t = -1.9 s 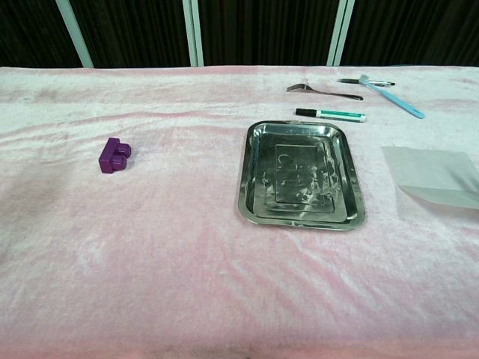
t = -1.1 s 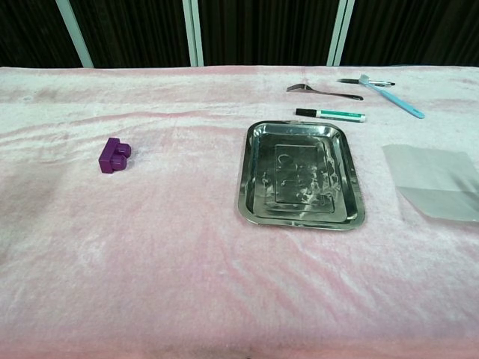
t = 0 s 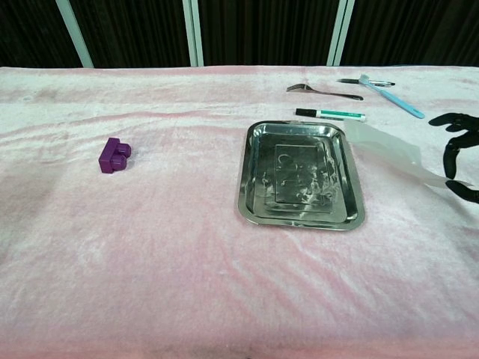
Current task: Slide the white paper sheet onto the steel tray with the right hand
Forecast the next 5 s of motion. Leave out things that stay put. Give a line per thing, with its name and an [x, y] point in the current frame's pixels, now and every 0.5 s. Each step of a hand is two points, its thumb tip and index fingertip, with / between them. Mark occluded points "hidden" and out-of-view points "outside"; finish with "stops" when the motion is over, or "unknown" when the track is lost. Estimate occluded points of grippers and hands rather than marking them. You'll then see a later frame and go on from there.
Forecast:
white paper sheet: [398, 153] [345, 155] [330, 163] [317, 167] [310, 165] [309, 163] [311, 163] [309, 166] [305, 167] [301, 168] [300, 171]
right robot hand: [448, 182]/[451, 177] [404, 180]/[406, 175] [383, 191]/[385, 186] [364, 201]/[366, 196] [351, 202]/[354, 197] [349, 199]/[351, 194] [349, 202]/[351, 197] [347, 208]/[350, 203] [342, 209]/[344, 204] [337, 211]/[339, 206] [337, 214]/[338, 209]

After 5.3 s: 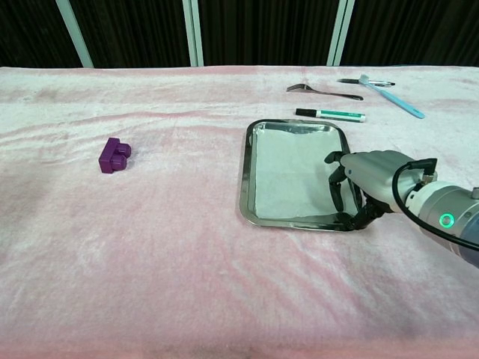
right robot hand: [338, 215]/[340, 210] [338, 215]/[326, 199] [341, 210]/[321, 182] [350, 217]/[323, 183] [323, 204]/[302, 170] [311, 205]/[293, 173] [311, 209]/[292, 179] [310, 211]/[291, 181] [337, 182]/[316, 143] [364, 153]/[341, 105] outside

